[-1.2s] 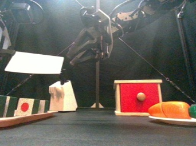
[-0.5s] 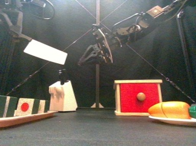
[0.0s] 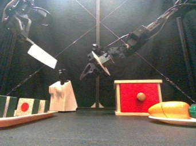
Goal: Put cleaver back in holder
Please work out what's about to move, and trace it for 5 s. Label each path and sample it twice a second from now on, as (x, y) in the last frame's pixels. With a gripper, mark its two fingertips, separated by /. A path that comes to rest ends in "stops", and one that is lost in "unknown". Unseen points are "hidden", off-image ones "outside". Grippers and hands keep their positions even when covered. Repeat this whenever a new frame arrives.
white-bladed cleaver: (40, 54) (42, 59) (43, 64) (43, 67) (45, 68) (47, 69) (46, 72) (47, 73) (50, 74) (54, 77) (59, 81)
wooden knife block: (63, 97) (63, 97) (63, 97) (63, 97) (63, 97) (63, 97) (63, 97) (64, 97) (65, 97) (67, 97) (69, 97)
left gripper: (21, 41)/(26, 39) (27, 46)/(32, 44) (30, 52)/(35, 50) (31, 55)/(36, 53) (34, 56)/(38, 54) (34, 57)/(39, 55) (34, 60)/(38, 58) (35, 61)/(40, 59) (39, 62)/(44, 61) (46, 64)/(51, 63) (55, 69)/(60, 68)
right gripper: (80, 79)/(81, 80) (78, 83)/(79, 84) (78, 85)/(79, 85) (78, 86)/(79, 86) (77, 86)/(79, 87) (77, 87)/(79, 88) (77, 88)/(78, 88) (76, 89)/(77, 89) stops

